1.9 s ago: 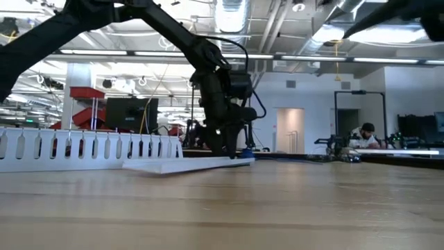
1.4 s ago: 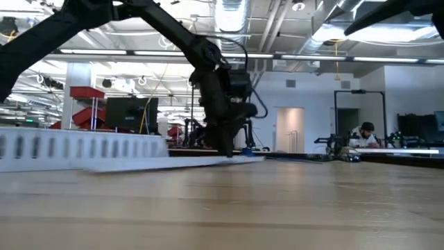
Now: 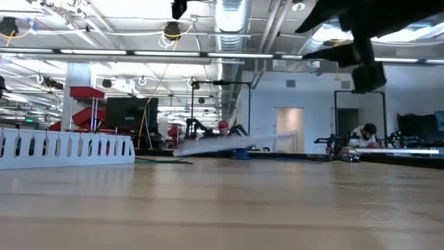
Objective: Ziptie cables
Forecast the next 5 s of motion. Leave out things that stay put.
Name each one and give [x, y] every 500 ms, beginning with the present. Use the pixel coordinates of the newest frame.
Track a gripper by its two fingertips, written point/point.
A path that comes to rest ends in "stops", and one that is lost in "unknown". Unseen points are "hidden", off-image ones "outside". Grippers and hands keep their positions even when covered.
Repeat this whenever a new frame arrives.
long white duct cover: [234, 143] [240, 149] [246, 155] [251, 160] [251, 160] [251, 160] [246, 160] [222, 160] [212, 160] stops
bundle of coloured cables: [90, 155] [90, 155] [90, 155] [90, 155] [90, 155] [90, 155] [89, 155] [82, 154] stops
left gripper: [176, 19]/[180, 15] [184, 36]/[183, 33] [192, 53]/[187, 50] [201, 66]/[193, 64] [217, 61]/[208, 58] [232, 56]/[222, 53] [245, 52]/[235, 48] [248, 48]/[240, 47] [249, 45]/[242, 45] [249, 44]/[242, 43] [250, 35]/[243, 35]
right gripper: [295, 32]/[301, 58] [279, 49]/[284, 65] [263, 66]/[267, 72] [255, 84]/[258, 83] [276, 111]/[279, 109] [297, 137]/[300, 135] [314, 156]/[317, 154] [312, 149]/[315, 148] [290, 147]/[293, 146] [255, 148]/[258, 147] [253, 145]/[256, 143]

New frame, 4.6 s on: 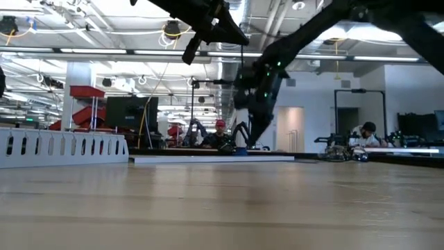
long white duct cover: [212, 160] [212, 160] [213, 161] [215, 163] [216, 165] [216, 166] [216, 166] [216, 166] [216, 166] [223, 169] [230, 173]
white slotted wire duct: [59, 148] [59, 148] [54, 148] [50, 148] [46, 148] stops
bundle of coloured cables: [80, 153] [80, 153] [73, 153] [66, 152] [62, 152] stops
left gripper: [249, 44]/[242, 43] [250, 33]/[243, 33] [248, 30]/[241, 30] [245, 27]/[238, 27] outside outside [216, 24]/[207, 22] [200, 67]/[204, 60] [139, 97]/[144, 92] [129, 109]/[128, 106] [134, 117]/[126, 116]
right gripper: [248, 149]/[251, 147] [255, 144]/[257, 142] [260, 151]/[263, 150] [266, 159]/[270, 158] [282, 126]/[286, 125] [316, 97]/[319, 98] [324, 107]/[327, 113] [264, 96]/[267, 109] [203, 109]/[208, 124] [178, 122]/[186, 136] [162, 132]/[173, 147]

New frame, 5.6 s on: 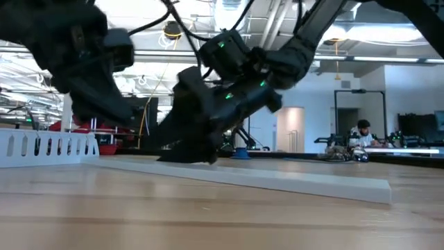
long white duct cover: [239, 177] [239, 177] [250, 177] [239, 169] [236, 167] stops
left gripper: [141, 127]/[123, 128] [181, 118]/[164, 117] [238, 172]/[211, 158] [292, 157]/[292, 148] [279, 56]/[285, 47] [227, 69]/[233, 60] [238, 50]/[235, 56] [255, 59]/[258, 74] [260, 47]/[265, 65] [268, 28]/[271, 46] [294, 9]/[292, 25]
right gripper: [142, 144]/[157, 160] [282, 112]/[292, 131] [345, 64]/[352, 97] [374, 42]/[379, 85] [331, 38]/[343, 75] [255, 8]/[235, 44] [242, 72]/[236, 98] [240, 70]/[239, 99] [228, 54]/[229, 86] [219, 38]/[219, 71] [234, 13]/[217, 44]

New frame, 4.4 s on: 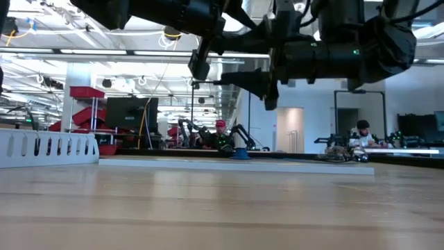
left gripper: [262, 32]/[267, 50] [289, 13]/[287, 29] [305, 1]/[300, 17] outside [177, 26]/[171, 30] [175, 24]/[169, 29] [168, 32]/[162, 38] [155, 55]/[147, 61] [141, 79]/[133, 85] [140, 80]/[131, 86] [141, 75]/[132, 82]
right gripper: [216, 43]/[220, 76] [231, 18]/[218, 49] [244, 8]/[220, 45] [250, 11]/[221, 61] [245, 6]/[210, 59] [231, 2]/[203, 56] [219, 15]/[203, 63] [213, 52]/[211, 86] [206, 89]/[220, 108] [187, 104]/[207, 117] [166, 113]/[189, 124]

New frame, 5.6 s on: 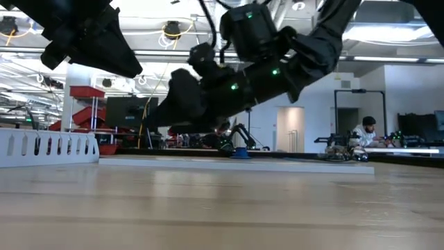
long white duct cover: [236, 167] [236, 167] [236, 167] [236, 167] [238, 167] [242, 167] [251, 152] [262, 104] [274, 74] [287, 63] [298, 52]
white slotted wire duct: [45, 149] [45, 149] [45, 149] [45, 149] [45, 149] [45, 149] [45, 149] [46, 149] [52, 149] [61, 149] [71, 150]
bundle of coloured cables: [61, 152] [61, 152] [61, 152] [61, 152] [61, 152] [61, 152] [61, 152] [66, 153] [73, 154] [81, 155] [91, 157]
left gripper: [142, 70]/[133, 78] [140, 87]/[132, 95] [141, 87]/[132, 95] [142, 86]/[132, 94] [142, 85]/[132, 94] [144, 82]/[134, 90] [145, 57]/[137, 66] [83, 118]/[69, 122] [55, 150]/[35, 152] [61, 151]/[37, 152] [66, 151]/[38, 153]
right gripper: [142, 124]/[169, 131] [143, 161]/[173, 155] [146, 163]/[173, 157] [149, 163]/[170, 158] [152, 163]/[165, 159] [153, 163]/[162, 160] [162, 152]/[169, 149] [180, 103]/[186, 101] [193, 73]/[199, 71] [200, 61]/[206, 59] [208, 49]/[214, 47]

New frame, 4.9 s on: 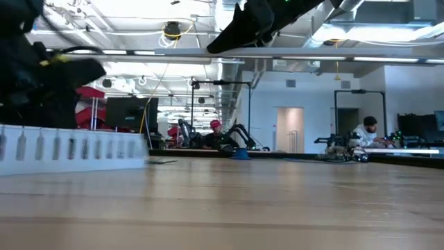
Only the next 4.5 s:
long white duct cover: [298, 53] [294, 48] [289, 43] [287, 41] [291, 42] [293, 43] [302, 44] [314, 43] [321, 42] [321, 43]
white slotted wire duct: [69, 150] [82, 152] [94, 153] [101, 154] [103, 154] [106, 155] [124, 145] [140, 134] [135, 129] [144, 151]
bundle of coloured cables: [89, 156] [107, 159] [125, 161] [135, 162] [142, 164] [151, 165] [180, 158] [205, 149] [196, 146] [205, 160]
left gripper: [66, 151]/[38, 153] outside outside outside outside outside outside [95, 129]/[104, 122] [79, 115]/[85, 108] [67, 175]/[74, 165]
right gripper: [207, 50]/[213, 49] [213, 42]/[220, 40] [220, 33]/[226, 32] [226, 30]/[233, 29] [229, 32]/[235, 31] [230, 34]/[236, 32] [237, 37]/[243, 36] [244, 38]/[250, 37] [250, 35]/[256, 33] [250, 37]/[257, 35]

